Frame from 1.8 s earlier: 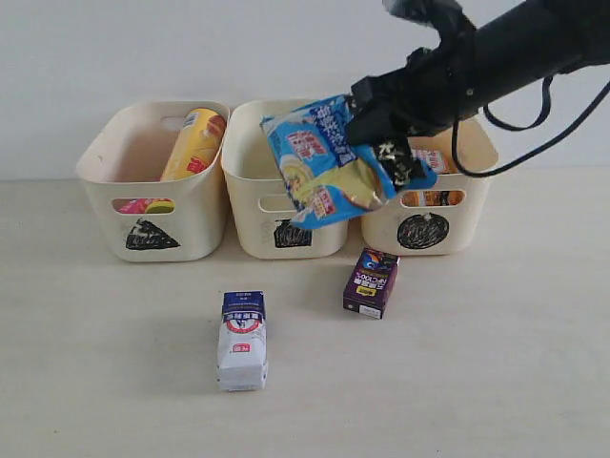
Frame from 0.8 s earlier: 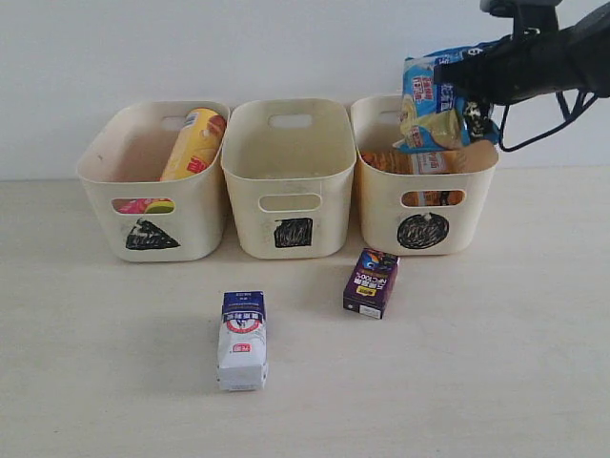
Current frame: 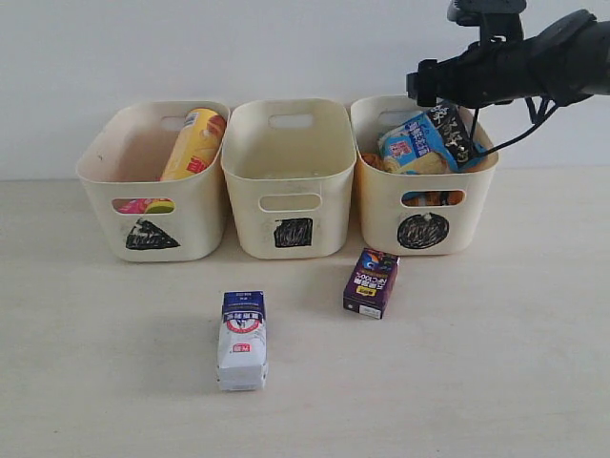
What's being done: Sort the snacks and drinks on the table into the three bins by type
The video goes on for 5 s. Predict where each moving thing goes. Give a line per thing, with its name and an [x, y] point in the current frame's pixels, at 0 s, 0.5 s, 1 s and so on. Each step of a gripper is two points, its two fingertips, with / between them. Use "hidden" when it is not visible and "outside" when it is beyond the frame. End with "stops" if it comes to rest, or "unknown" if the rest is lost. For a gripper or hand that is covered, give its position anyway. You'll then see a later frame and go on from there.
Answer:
purple juice box: [371, 283] [371, 283] [371, 283] [371, 283] [371, 283] [371, 283] [371, 283] [371, 282] [365, 269] [335, 218] [304, 166]
robot's right gripper: [410, 89]/[463, 88] [415, 46]/[459, 37] [465, 82]/[465, 82] [483, 145]/[519, 135] [365, 215]/[440, 212] [335, 277]/[409, 270] [331, 283]/[399, 284] [331, 293]/[394, 292] [344, 300]/[383, 297] [338, 297]/[377, 286] [310, 257]/[350, 239]

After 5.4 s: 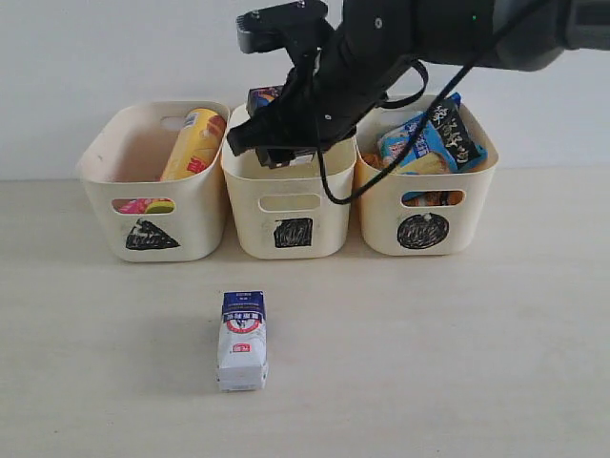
purple juice box: [280, 125] [289, 128] [291, 203] [291, 203] [291, 203] [291, 203] [291, 203] [291, 203] hidden hidden [291, 203]
white and blue milk carton: [242, 341] [242, 341] [242, 341] [242, 341] [242, 341] [242, 341] [242, 341] [242, 341] [244, 341] [248, 321] [253, 267]
robot's right gripper: [264, 162]/[303, 148] [279, 148]/[312, 138] [268, 159]/[320, 143] [274, 162]/[327, 147] [327, 163]/[327, 163] [256, 201]/[256, 201] [255, 269]/[257, 268] [201, 342]/[288, 314] [197, 350]/[281, 325] [228, 353]/[263, 339] [223, 274]/[258, 257]

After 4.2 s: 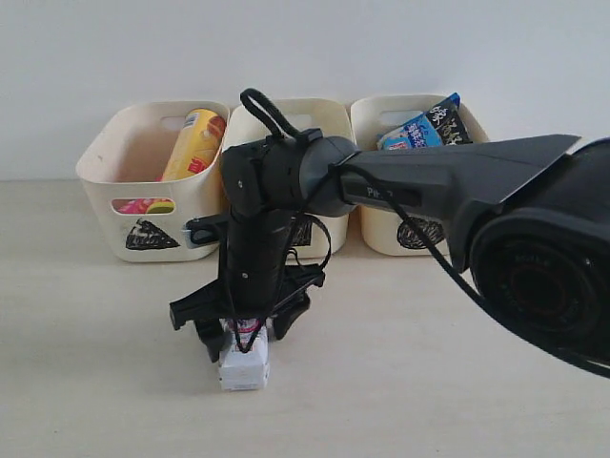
white and blue milk carton: [244, 341] [251, 308] [250, 212] [263, 107] [275, 114] [277, 181] [271, 195] [263, 196] stops
robot's right gripper: [213, 354]/[273, 335] [227, 342]/[262, 327] [222, 208]/[258, 190] [235, 94]/[270, 81] [251, 95]/[283, 84] [246, 123]/[282, 108] [248, 130]/[287, 115] [288, 126]/[311, 117] [334, 142]/[334, 142] [530, 121]/[530, 121] outside

